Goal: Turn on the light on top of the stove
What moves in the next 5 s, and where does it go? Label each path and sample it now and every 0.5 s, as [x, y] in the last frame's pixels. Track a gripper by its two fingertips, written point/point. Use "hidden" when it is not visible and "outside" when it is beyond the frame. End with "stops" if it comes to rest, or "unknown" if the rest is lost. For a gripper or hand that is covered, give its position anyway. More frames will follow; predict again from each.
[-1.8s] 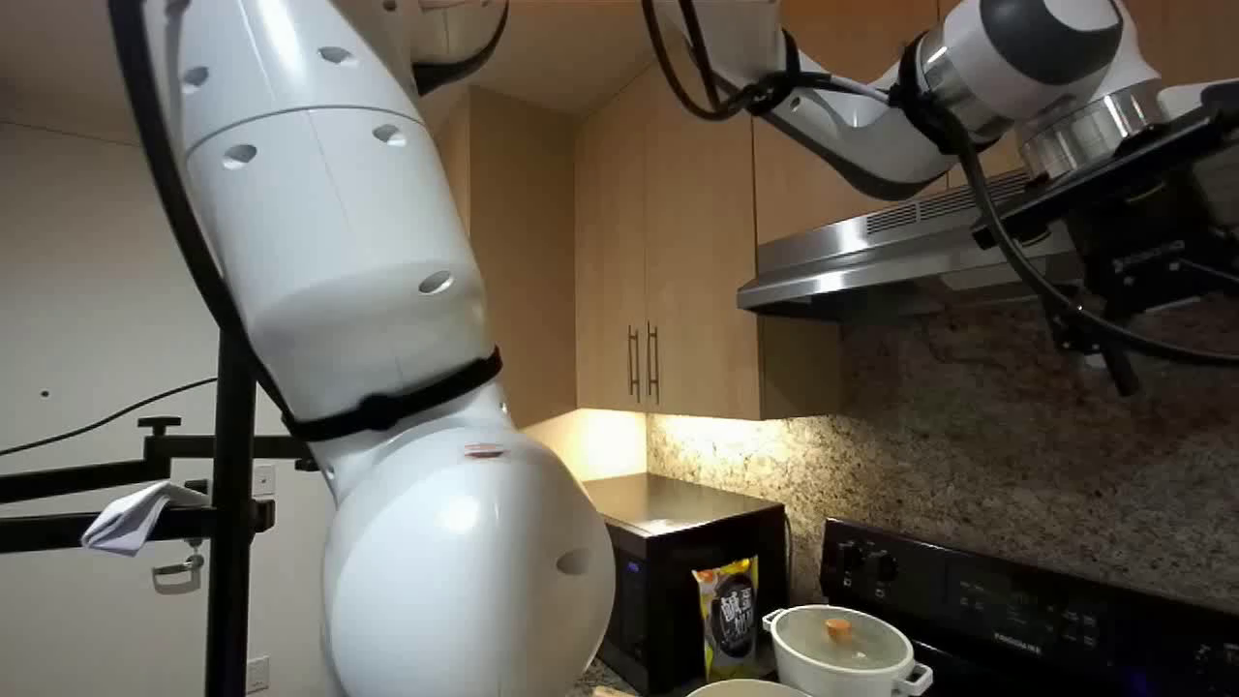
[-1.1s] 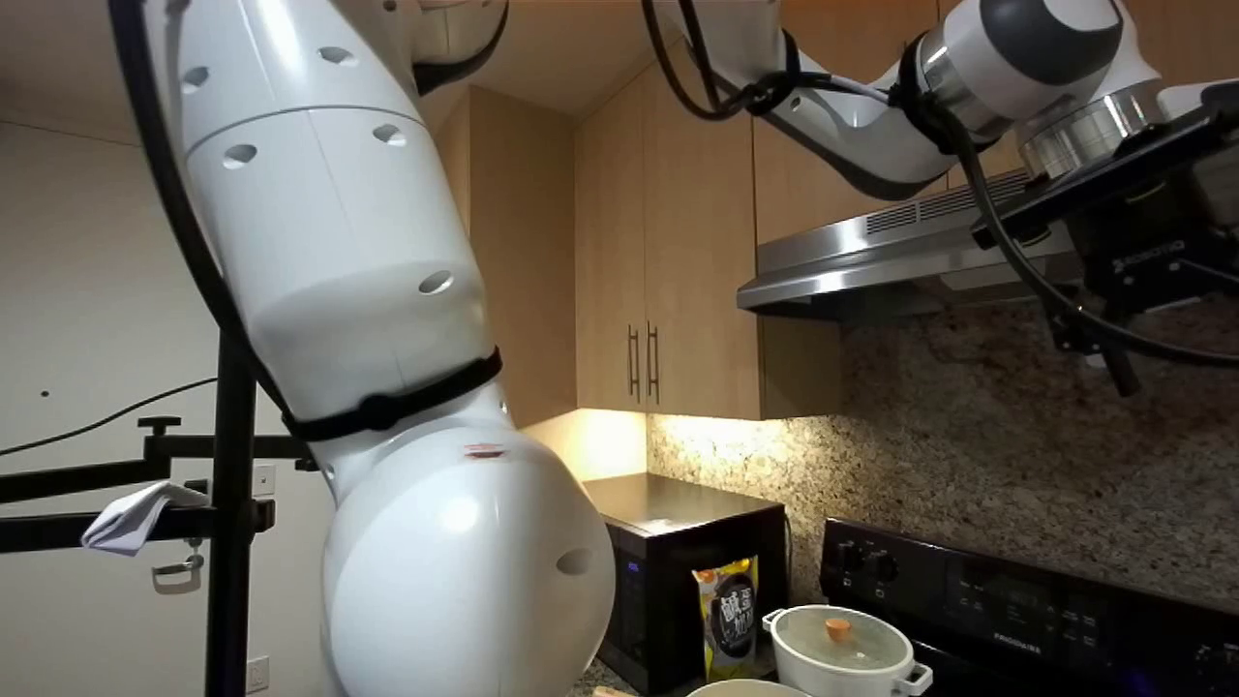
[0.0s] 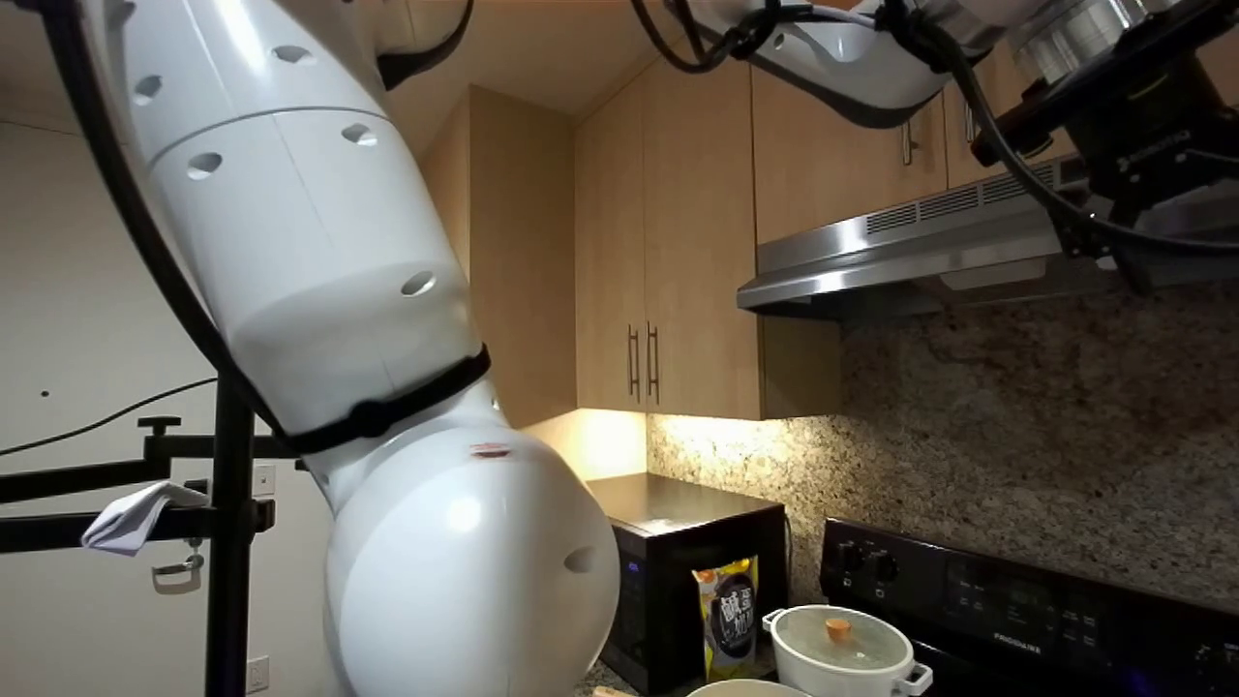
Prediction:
gripper: outside/[1155, 290] outside/[1154, 252] outside/[1147, 221] outside/[1150, 192] outside/[1130, 176] [1234, 102]/[1111, 170] [1226, 89]/[1108, 157] [1209, 80]/[1099, 148] [1199, 66]/[1096, 134] stops

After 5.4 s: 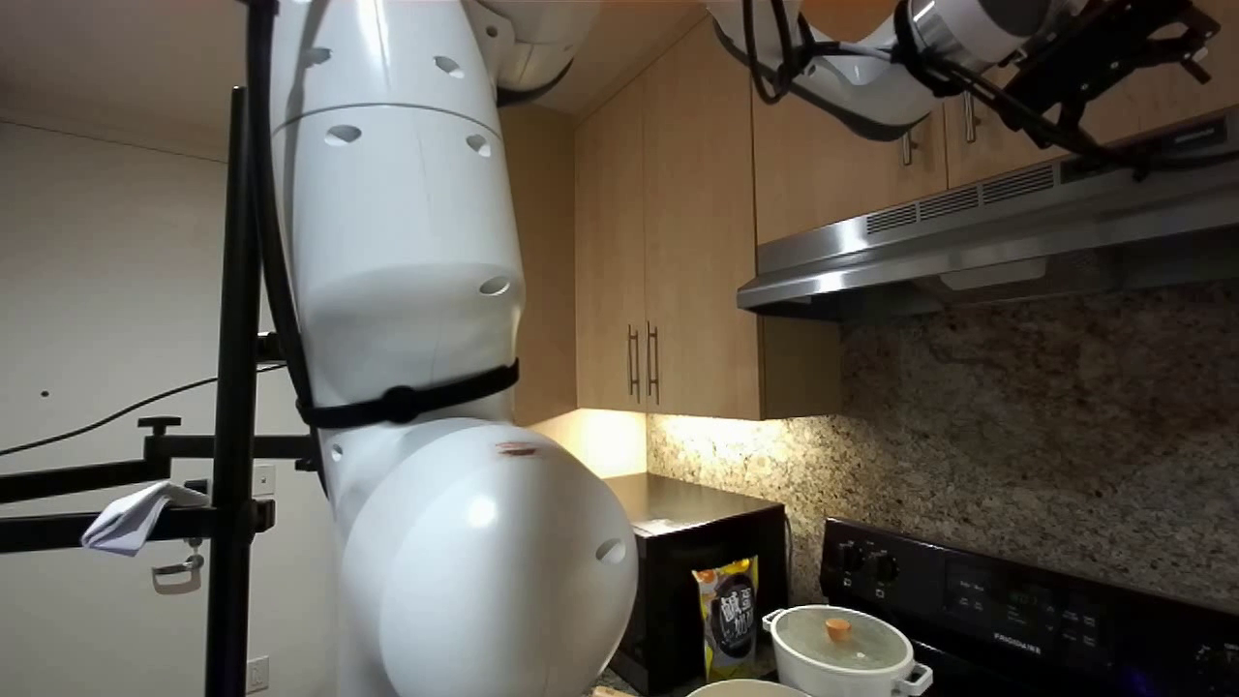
gripper: [1199, 81]/[1099, 144] [1201, 85]/[1102, 146] [1207, 94]/[1109, 153] [1216, 103]/[1118, 161] [1222, 96]/[1122, 153] outside/[1135, 145] [1231, 99]/[1130, 156] [1237, 97]/[1135, 155] outside/[1146, 145] outside/[1138, 147] [1237, 92]/[1136, 148]

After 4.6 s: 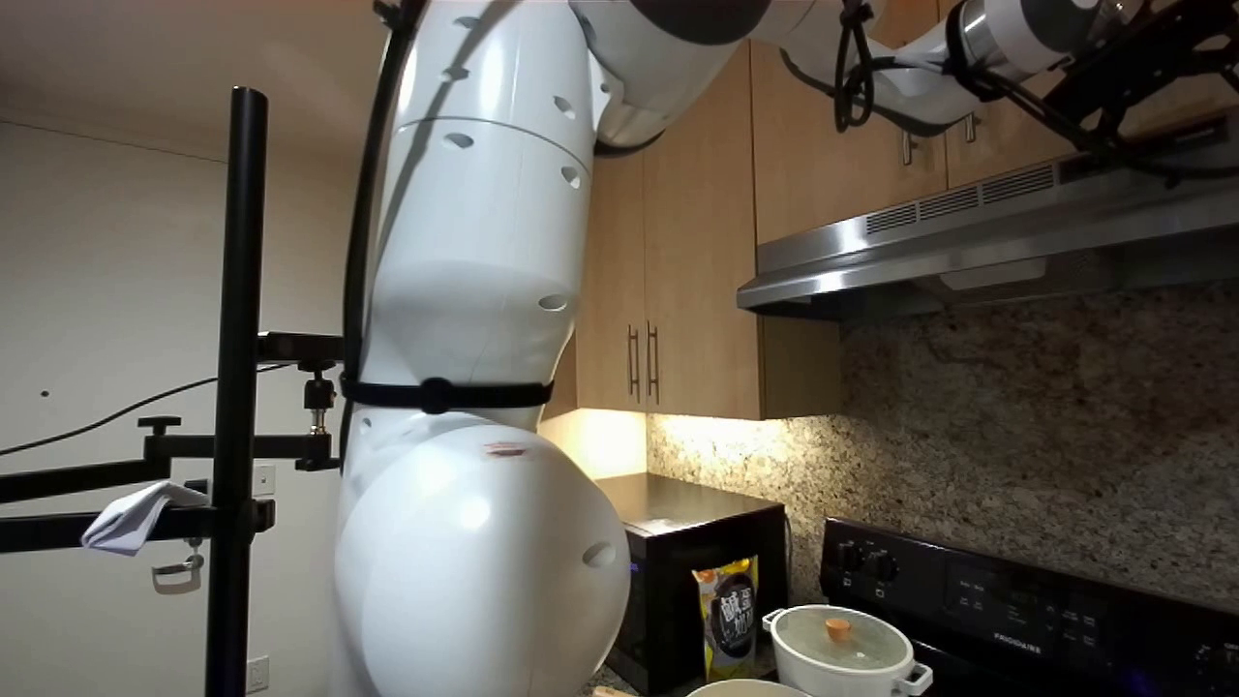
gripper: [1237, 91]/[1136, 148] [1237, 94]/[1137, 150] [1237, 97]/[1136, 152] [1237, 99]/[1136, 153] [1237, 106]/[1136, 158] [1237, 110]/[1137, 160] outside/[1134, 156] [1233, 129]/[1127, 163] outside/[1134, 160] outside/[1154, 145] outside/[1154, 143]

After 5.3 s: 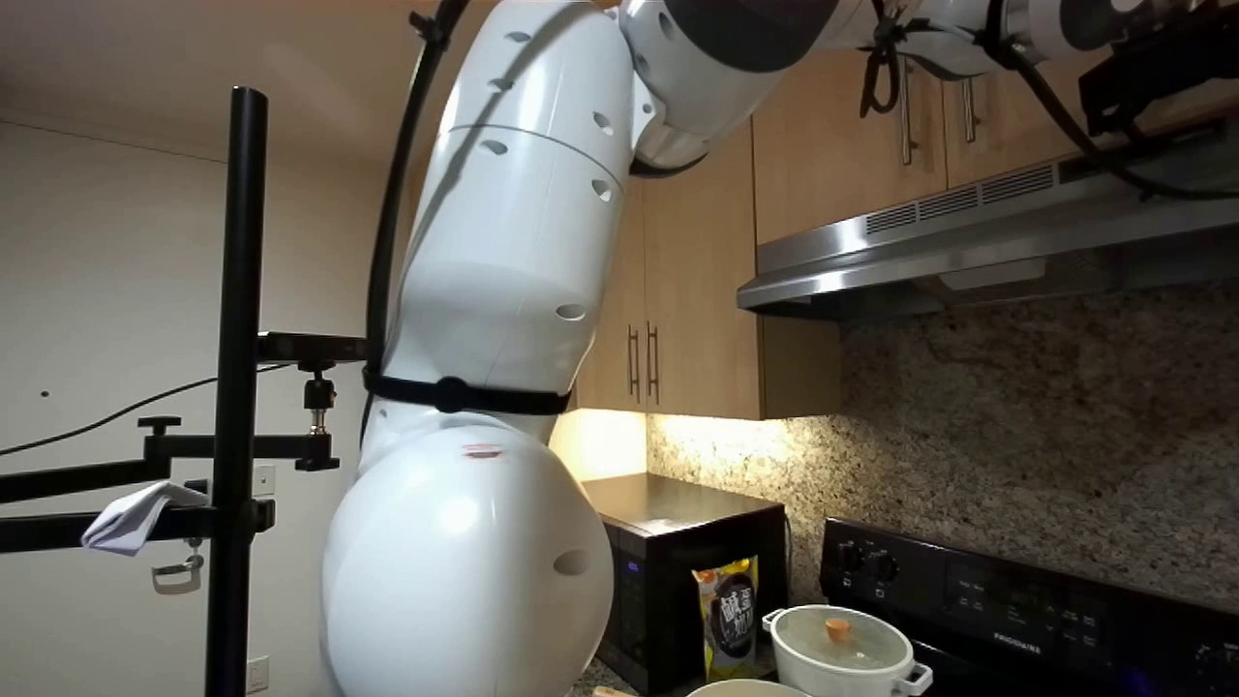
gripper: outside/[1145, 143] [1217, 139]/[1111, 170] [1237, 138]/[1127, 168] outside/[1136, 146] outside/[1133, 147] outside/[1133, 149] outside/[1134, 159] outside/[1134, 153] outside/[1139, 147] stops

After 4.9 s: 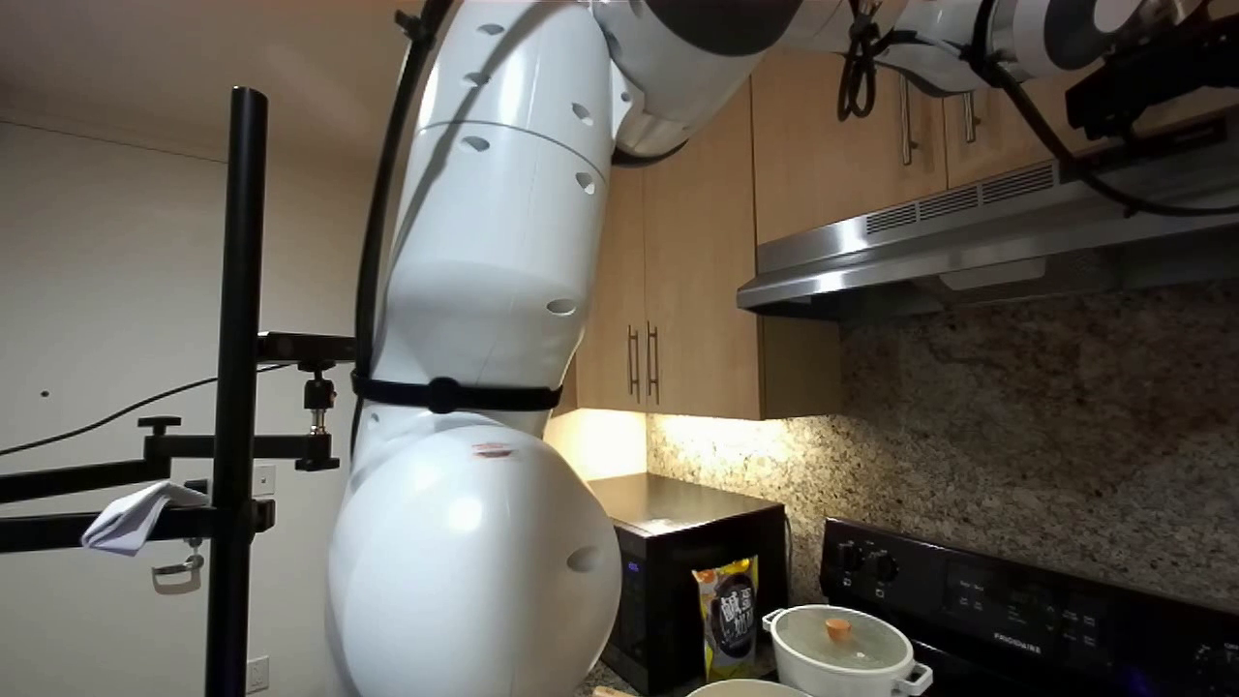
gripper: outside/[1141, 147] outside/[1140, 149] outside/[1140, 150] outside/[1139, 155] outside/[1137, 160] outside/[1136, 160] [1236, 122]/[1129, 160] [1199, 123]/[1098, 159] [1156, 129]/[1063, 162] [1113, 143]/[1026, 172] [1105, 147]/[1019, 175]

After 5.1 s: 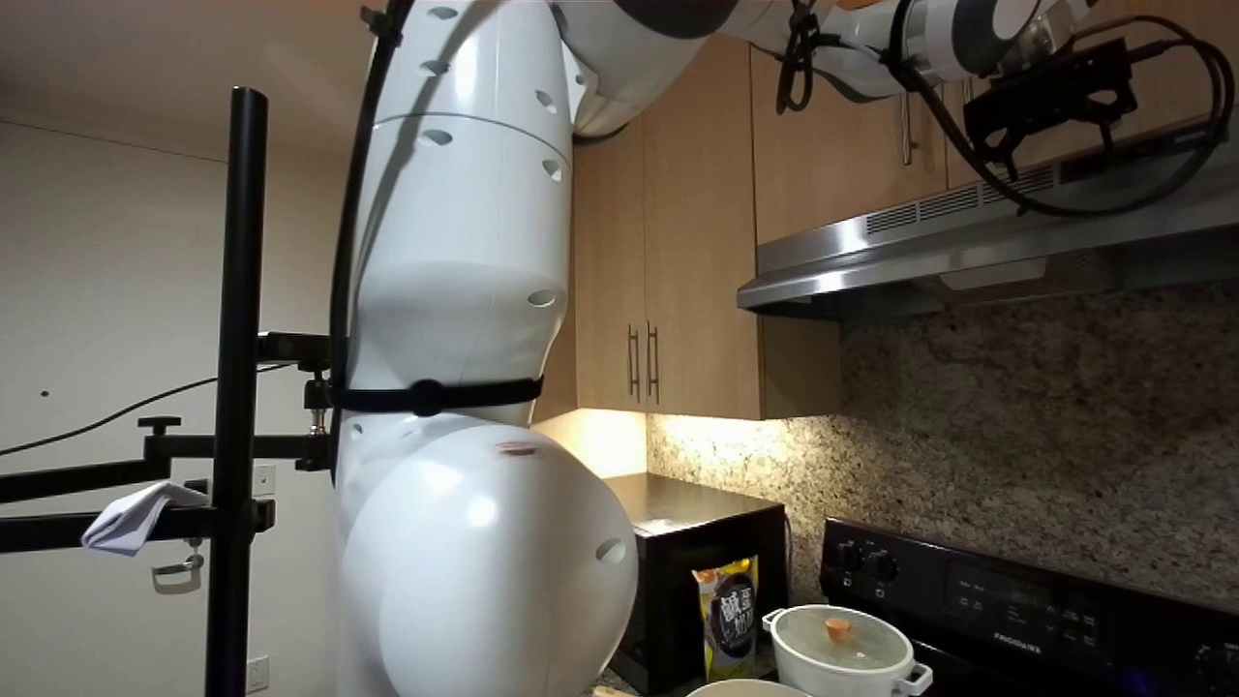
gripper: [1105, 147]/[1019, 175] [1094, 151]/[1010, 178] [1076, 157]/[995, 181] [1093, 148]/[1008, 173] [1117, 141]/[1028, 167] [1138, 140]/[1044, 167] [1158, 142]/[1060, 170] [1160, 145]/[1063, 172] [1171, 154]/[1072, 181] [1199, 154]/[1094, 182] [1201, 171]/[1096, 196]

